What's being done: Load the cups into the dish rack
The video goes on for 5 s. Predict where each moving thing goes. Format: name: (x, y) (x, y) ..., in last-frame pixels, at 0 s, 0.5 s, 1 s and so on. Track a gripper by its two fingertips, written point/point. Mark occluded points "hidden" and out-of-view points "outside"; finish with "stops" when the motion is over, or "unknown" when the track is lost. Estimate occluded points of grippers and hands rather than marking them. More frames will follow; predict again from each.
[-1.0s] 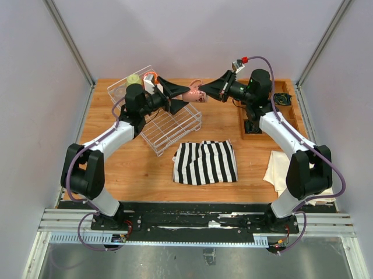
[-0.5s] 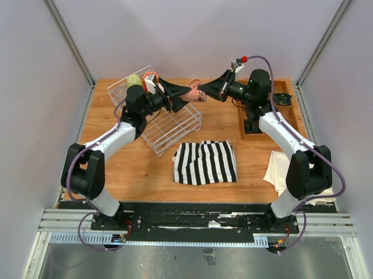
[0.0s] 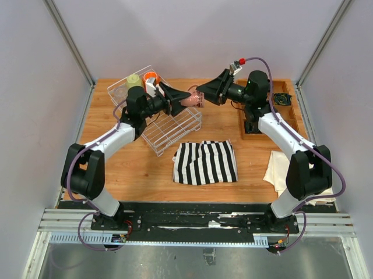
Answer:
small dusty-pink mug: (192, 99) (173, 91) (156, 104) (145, 113) (142, 116) stops
robot's left gripper: (189, 103)/(189, 94) (166, 93)/(173, 87) (148, 101)/(159, 99) (137, 108)/(149, 108) (134, 113)/(145, 114) (134, 115)/(146, 116) (135, 116)/(146, 117) (134, 116)/(147, 117) (133, 113)/(148, 114) (123, 98)/(144, 95) (120, 117)/(140, 112)
robot's right gripper: (197, 88)/(199, 93) (212, 92)/(216, 97) (212, 96)/(217, 101) (211, 97)/(216, 103) (211, 97)/(216, 103) (211, 97)/(216, 103) (211, 97)/(216, 103) (211, 97)/(216, 103) (211, 98)/(216, 103) (213, 107)/(222, 113) (231, 118)/(249, 118)

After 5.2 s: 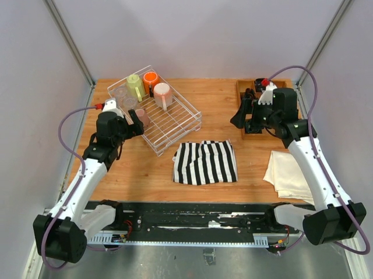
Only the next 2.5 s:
robot's left gripper: (122, 127)/(141, 122) (114, 145)/(133, 141) (116, 139)/(135, 138) (112, 137)/(130, 134) stops
robot's right gripper: (232, 120)/(251, 120) (236, 127)/(255, 126) (244, 139)/(264, 136) (251, 148)/(271, 146) (253, 142)/(273, 141) (253, 141)/(273, 140)

